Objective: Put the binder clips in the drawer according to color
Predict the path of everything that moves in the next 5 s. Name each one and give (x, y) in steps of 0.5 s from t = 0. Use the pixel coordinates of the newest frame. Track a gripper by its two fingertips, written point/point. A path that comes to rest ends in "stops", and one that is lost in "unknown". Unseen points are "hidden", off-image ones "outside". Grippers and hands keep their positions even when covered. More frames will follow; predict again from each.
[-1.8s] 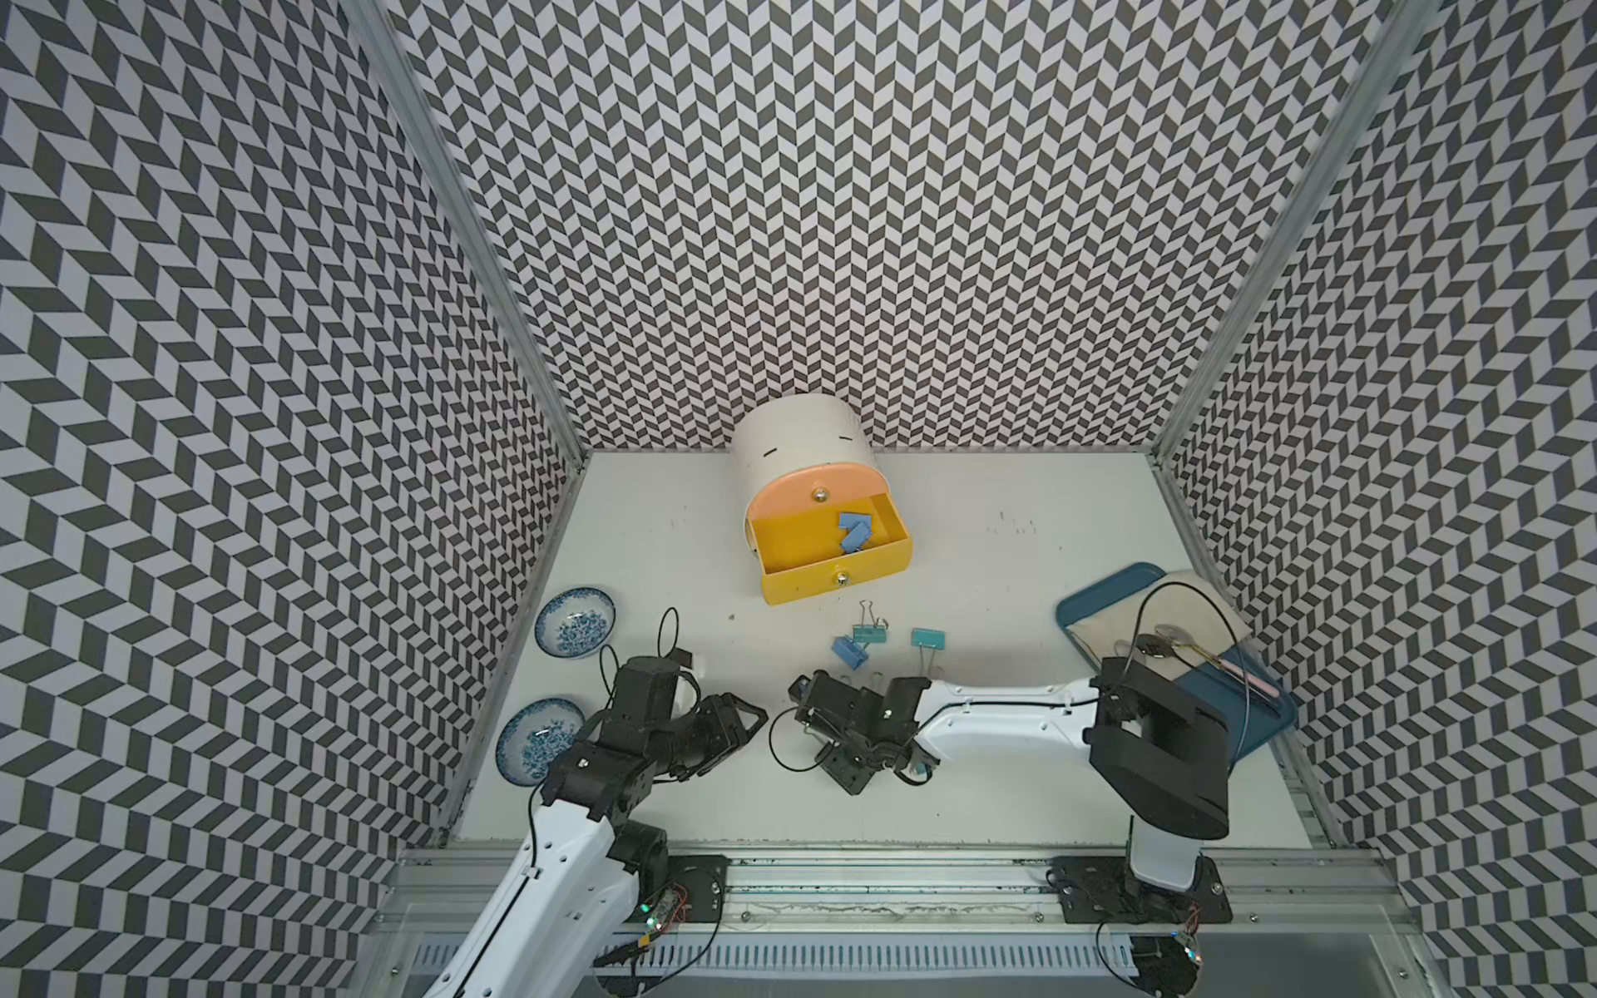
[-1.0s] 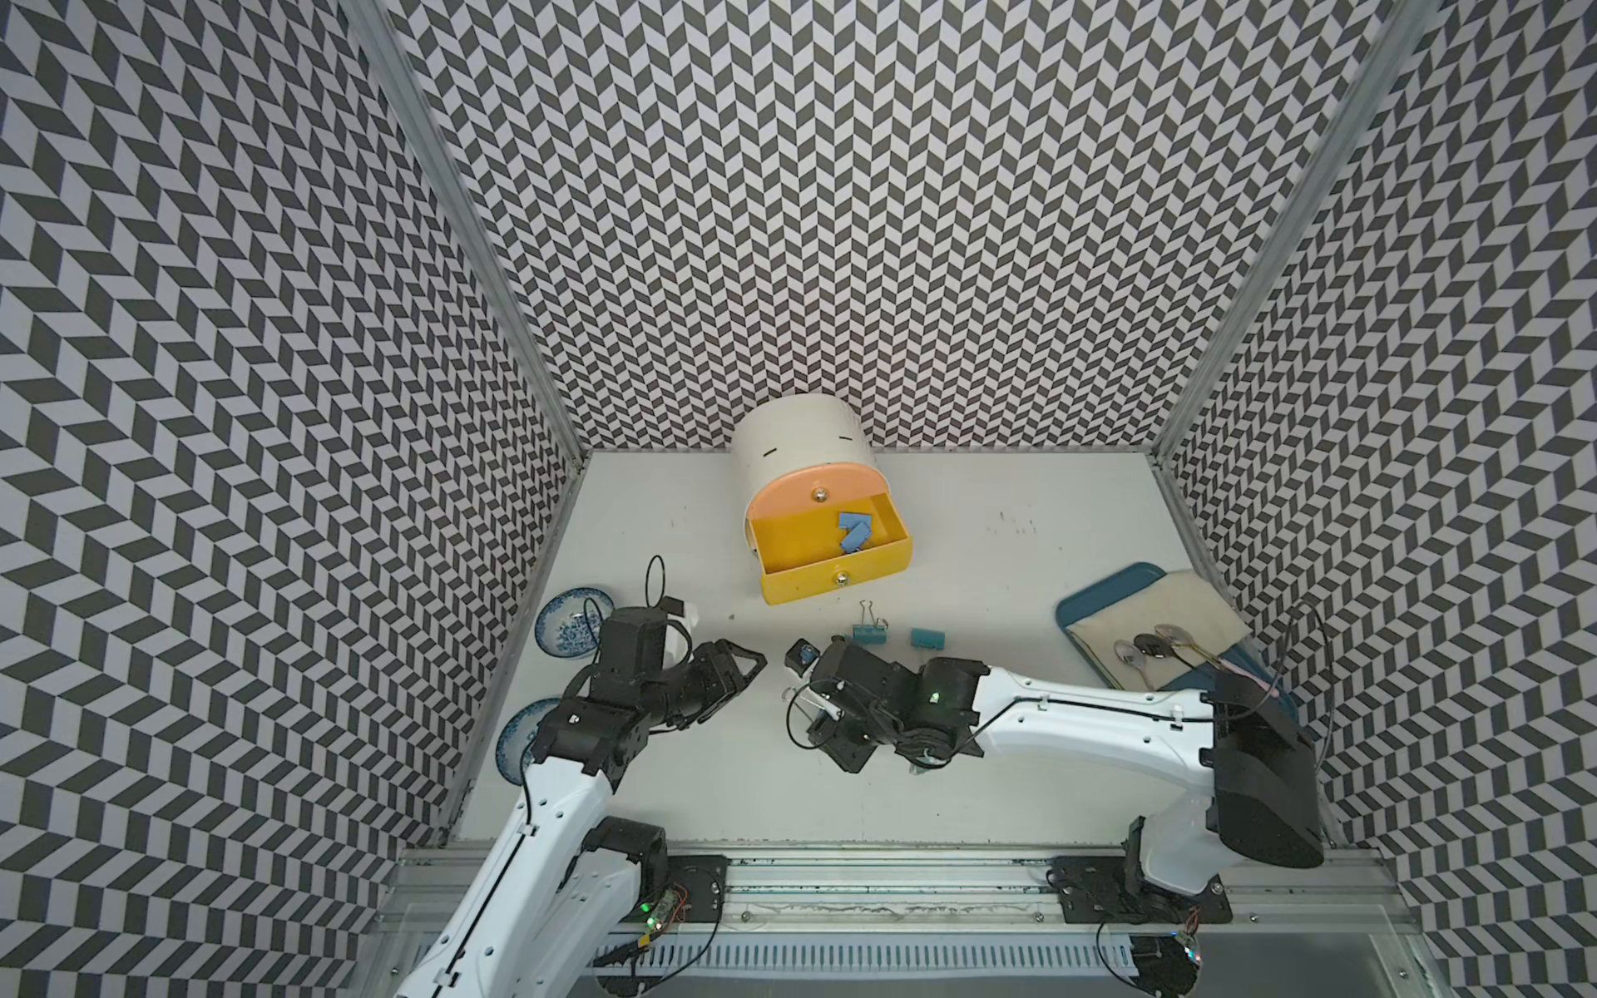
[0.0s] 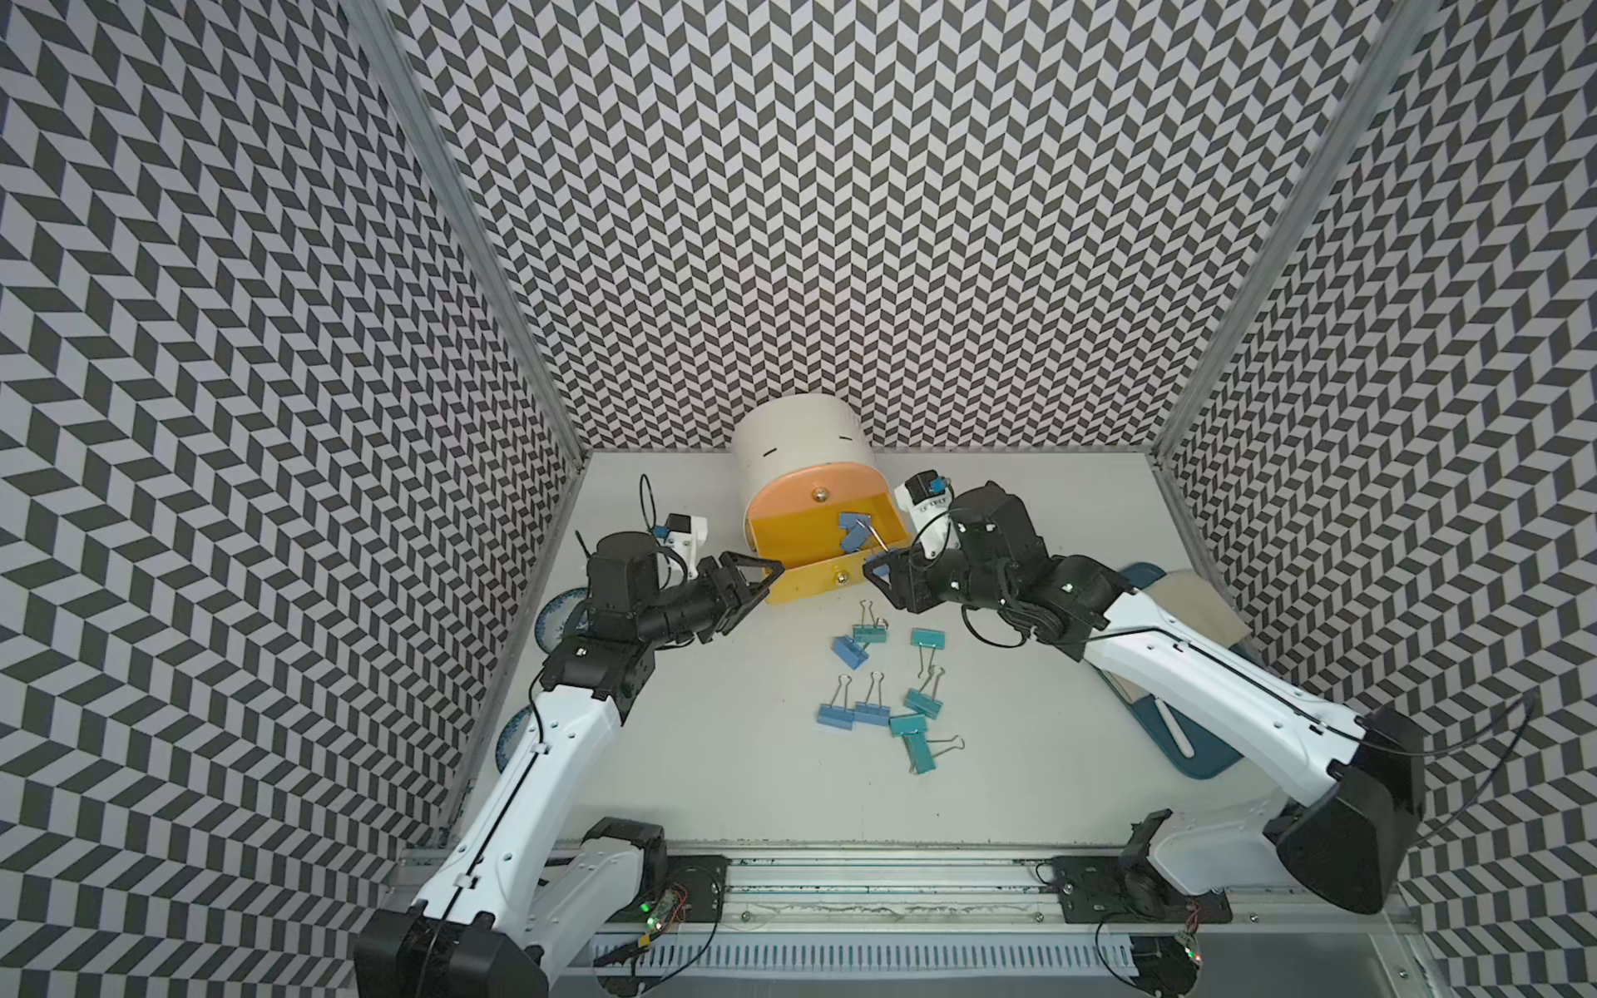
blue binder clip: (881, 566) (827, 536) hidden hidden (814, 551) stops
robot's left gripper: (766, 585)/(780, 566) (758, 553)/(768, 533) (749, 546)/(759, 525) (748, 551)/(758, 530) (742, 563)/(758, 544) (741, 605)/(761, 589) (737, 625)/(759, 608) stops
robot's right gripper: (864, 571)/(892, 561) (808, 537)/(834, 527) (783, 539)/(815, 526) (781, 532)/(816, 517) (810, 552)/(842, 537) (840, 659)/(868, 641) (849, 750)/(876, 730) (854, 766)/(884, 748) (858, 750)/(893, 732) (858, 725)/(895, 709) (848, 717)/(886, 702)

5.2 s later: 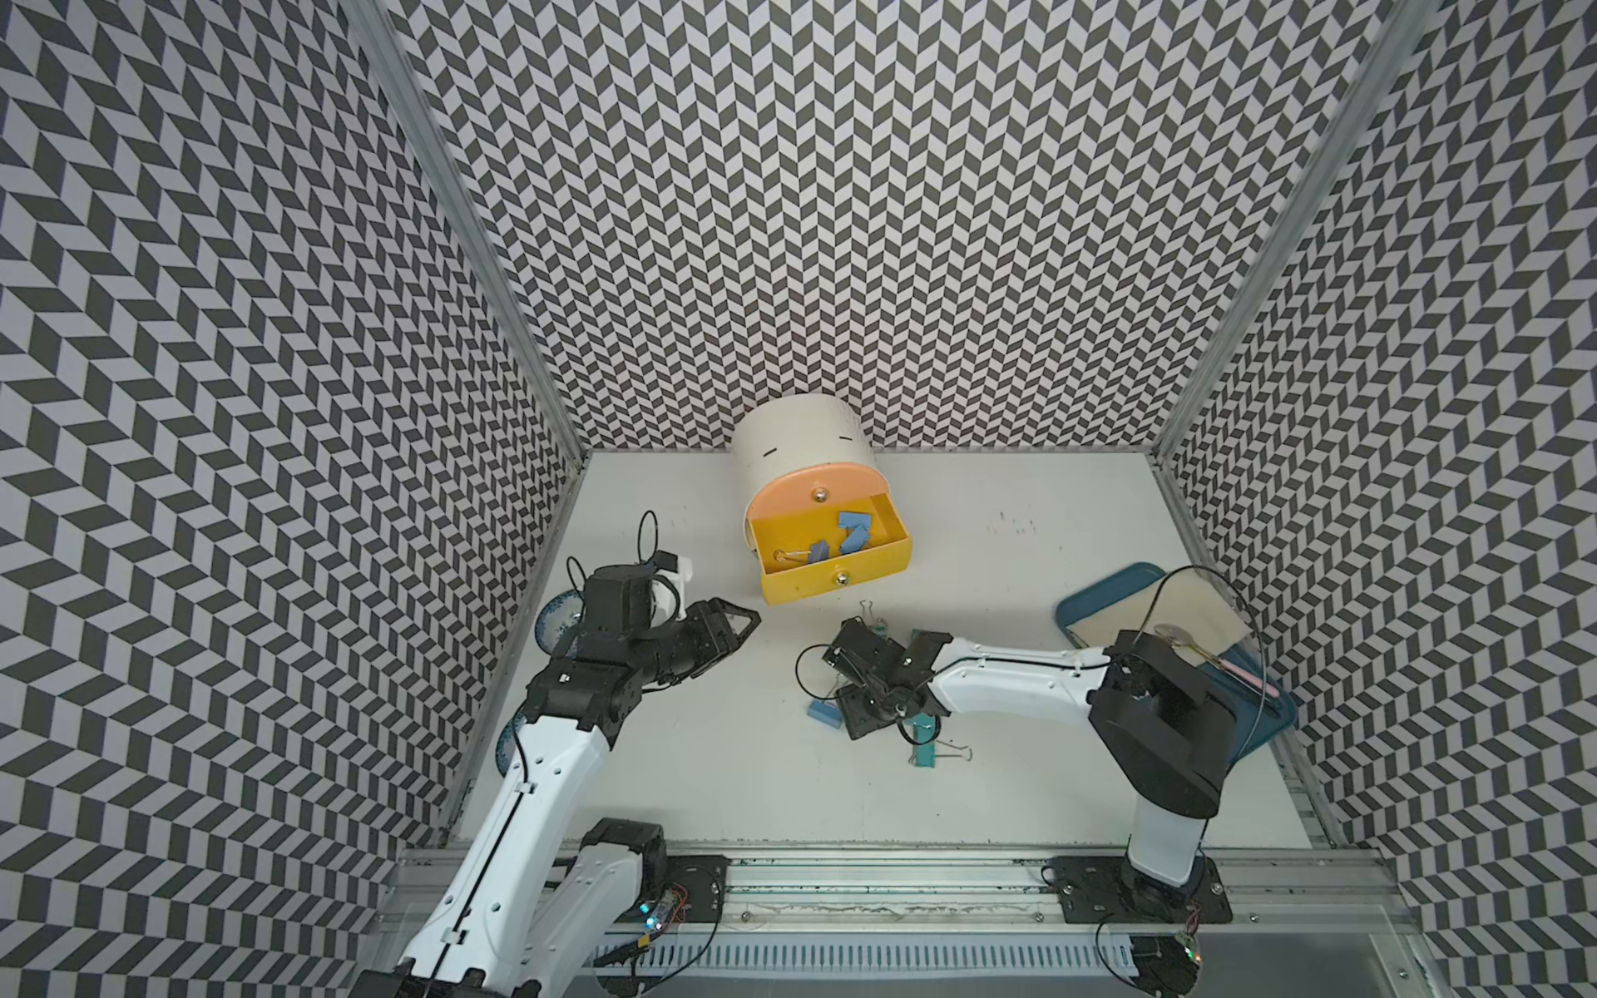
robot's left gripper: (736, 633)/(758, 618) (735, 633)/(758, 619) (735, 636)/(757, 620) (734, 636)/(756, 620) (734, 637)/(756, 621) (734, 637)/(756, 621) (735, 637)/(756, 621) (735, 636)/(756, 619) (737, 626)/(757, 609) (736, 590)/(757, 573) (751, 571)/(770, 554)
robot's right gripper: (847, 716)/(885, 701) (853, 715)/(891, 700) (889, 712)/(921, 701) (888, 716)/(928, 698) (866, 719)/(905, 694) (859, 714)/(896, 686) (861, 714)/(893, 690) (867, 714)/(892, 694) (874, 700)/(900, 680) (866, 660)/(895, 640) (857, 593)/(887, 578)

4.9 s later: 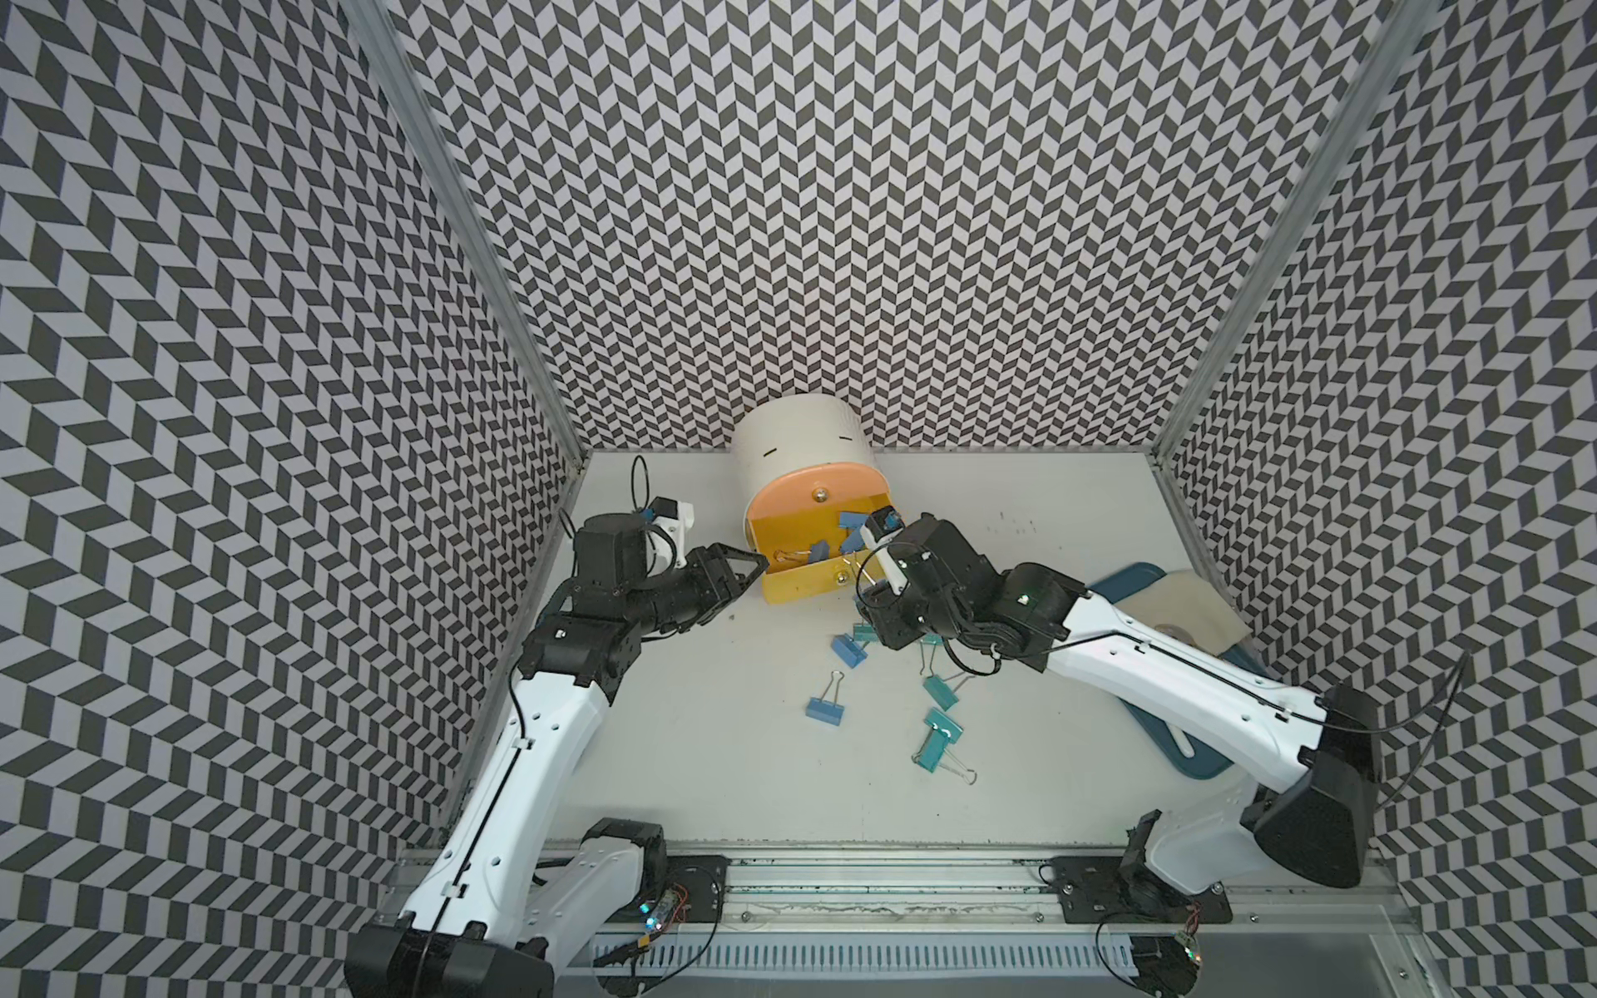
robot's left gripper: (746, 578)/(766, 561) (755, 554)/(772, 538) (738, 562)/(757, 546) (726, 581)/(748, 566) (719, 613)/(743, 598) (736, 656)/(761, 643) (751, 673)/(777, 662) (772, 693)/(802, 685) (800, 690)/(836, 691) (808, 696)/(845, 704) (803, 705)/(840, 716)
robot's right gripper: (862, 606)/(893, 589) (813, 557)/(843, 541) (784, 544)/(818, 525) (779, 537)/(818, 515) (809, 550)/(848, 527) (837, 598)/(874, 579) (862, 646)/(898, 630) (887, 668)/(923, 655) (901, 659)/(939, 649) stops

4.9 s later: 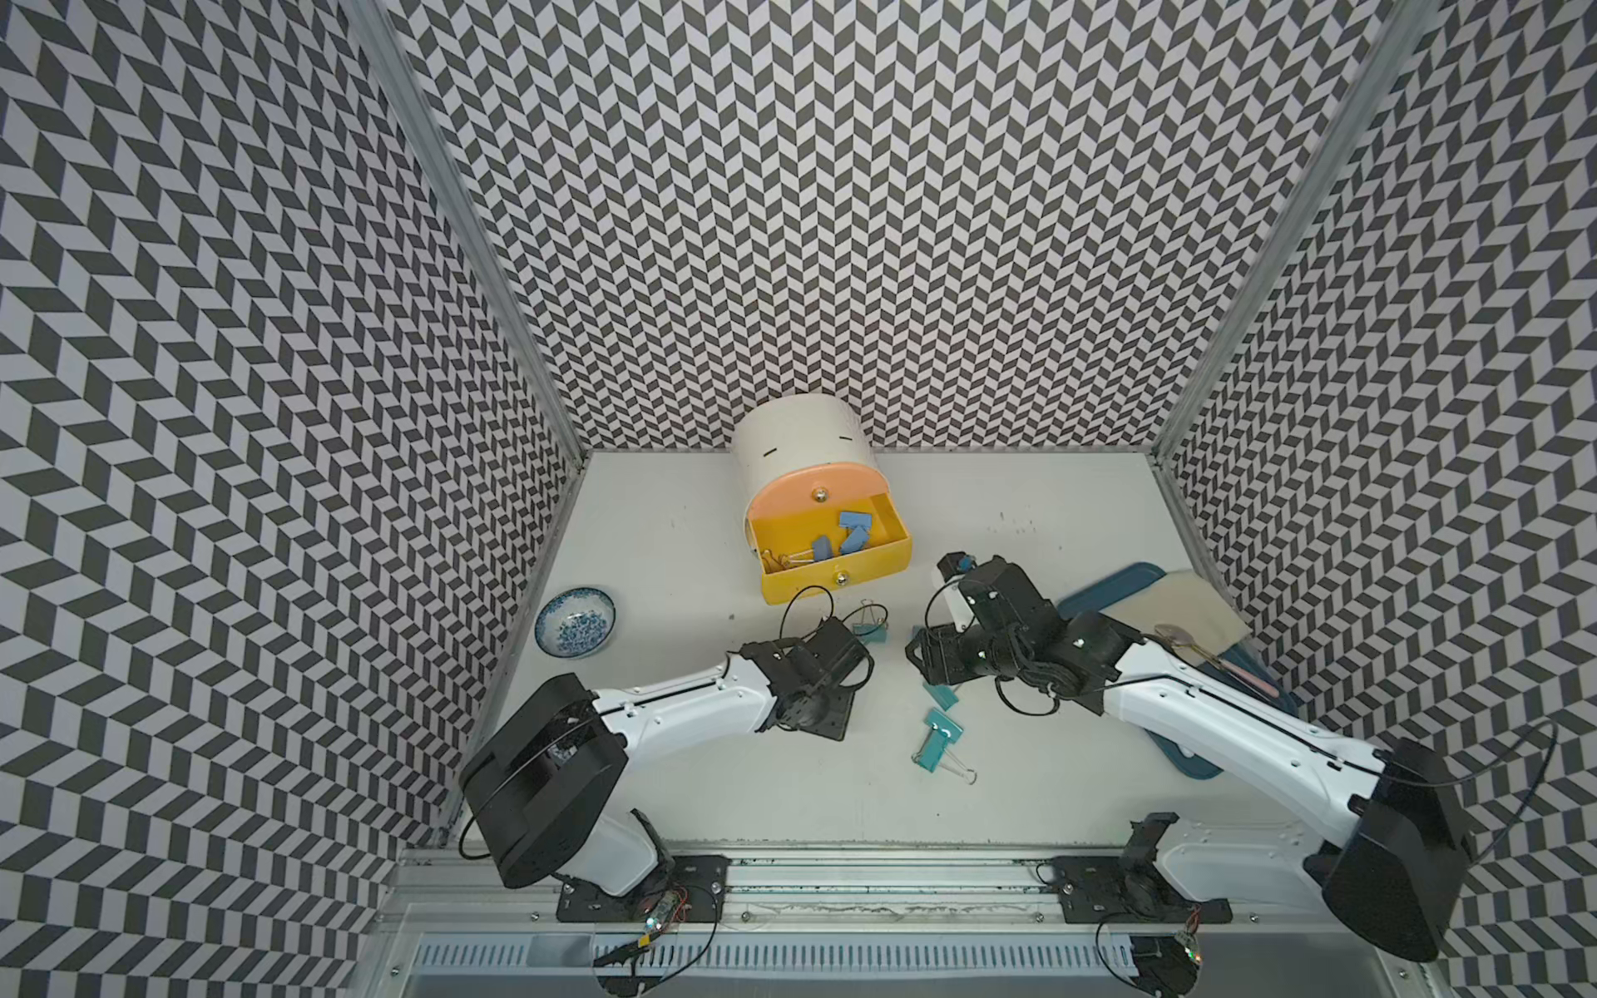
robot's left gripper: (804, 705)/(841, 716) (807, 702)/(846, 715) (806, 708)/(844, 721) (809, 709)/(840, 719) (809, 710)/(841, 719) (826, 685)/(859, 693) (834, 640)/(868, 647) (796, 565)/(829, 566) (779, 553)/(811, 553) (776, 544)/(808, 545) (773, 529)/(810, 530)
robot's right gripper: (907, 652)/(945, 643) (907, 652)/(944, 644) (908, 652)/(945, 643) (908, 652)/(946, 642) (906, 650)/(943, 641) (910, 637)/(945, 632) (917, 618)/(950, 619) (916, 611)/(949, 611) (917, 601)/(951, 601) stops

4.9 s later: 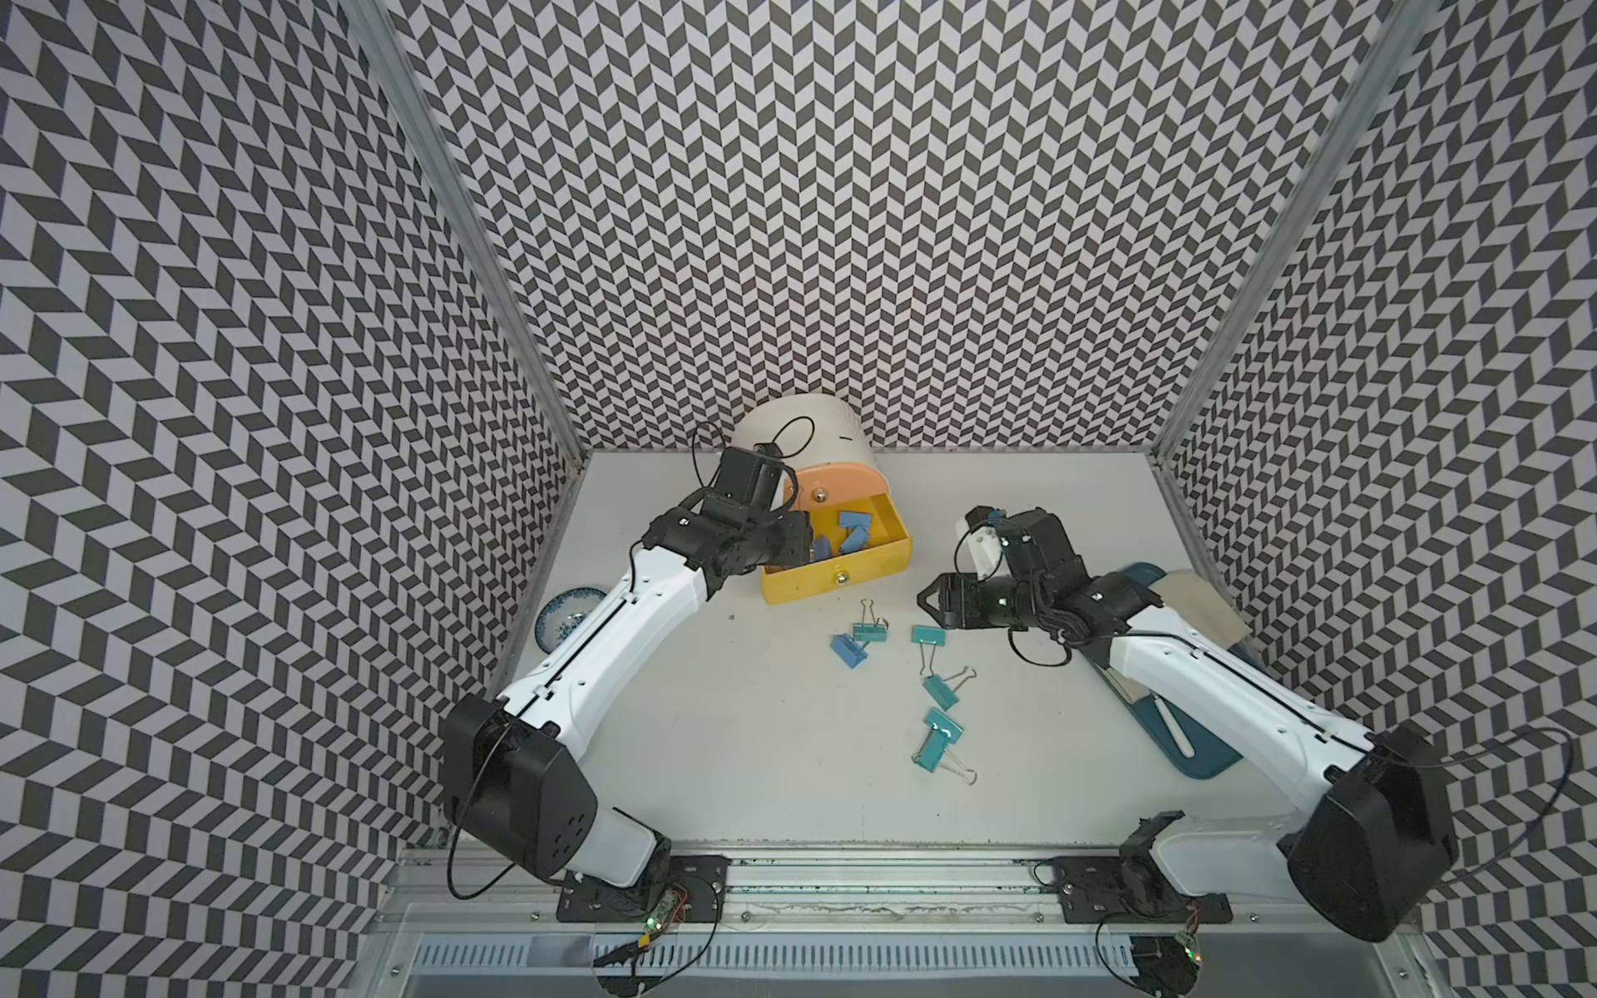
robot's left gripper: (773, 533)/(809, 534) (772, 528)/(811, 528) (740, 541)/(776, 537) (716, 612)/(745, 600) (715, 624)/(743, 611) (715, 634)/(743, 621) (713, 638)/(742, 625) (716, 651)/(744, 637) (722, 671)/(749, 657) stops
robot's right gripper: (919, 599)/(953, 599) (916, 594)/(950, 593) (886, 620)/(913, 616) (858, 666)/(878, 658) (846, 670)/(863, 664) (839, 654)/(856, 648) (836, 659)/(850, 654) (833, 690)/(846, 684) (853, 689)/(869, 682) (834, 646)/(857, 640) (821, 661)/(845, 656)

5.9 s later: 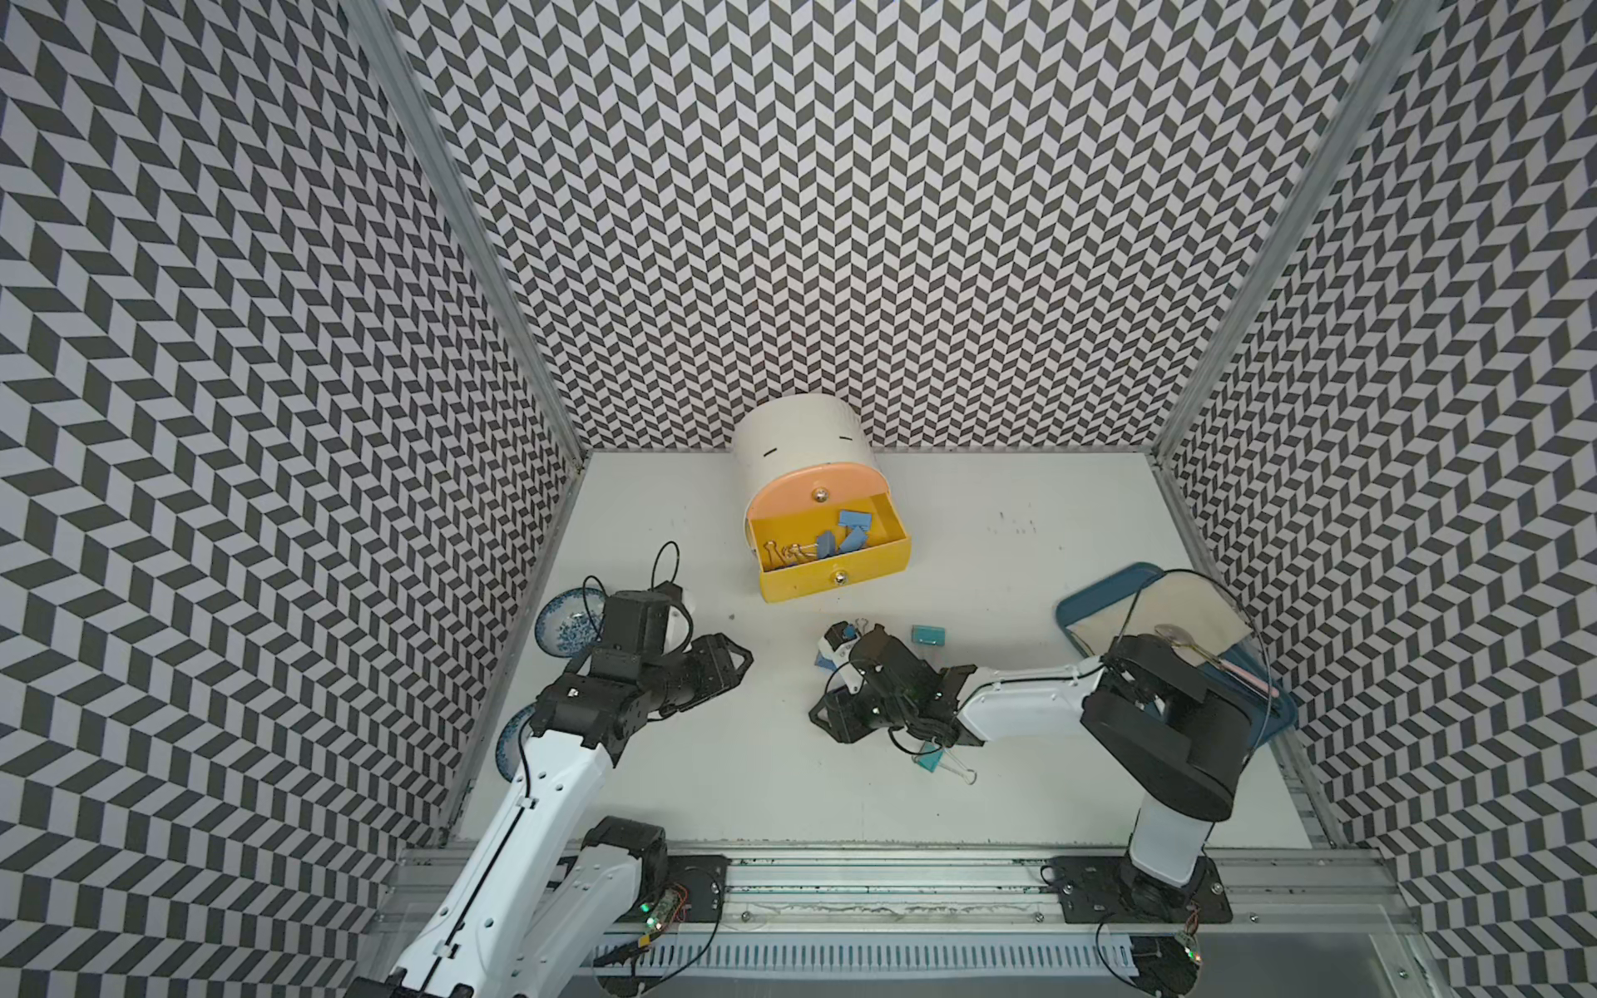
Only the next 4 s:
blue binder clip: (831, 651) (831, 651) (831, 651) (831, 651) (831, 651) (831, 651) (831, 651) (831, 671) (853, 712)
teal binder clip: hidden (856, 651) (856, 651) (856, 650) (856, 646) (856, 646) (856, 646) (856, 668) (878, 710)
robot's right gripper: (811, 716)/(830, 707) (859, 642)/(872, 641) (848, 653)/(856, 653) (849, 666)/(856, 666) (864, 661)/(875, 662) (853, 642)/(879, 642) (858, 641)/(880, 642) (855, 660)/(875, 659) (883, 709)/(904, 705)

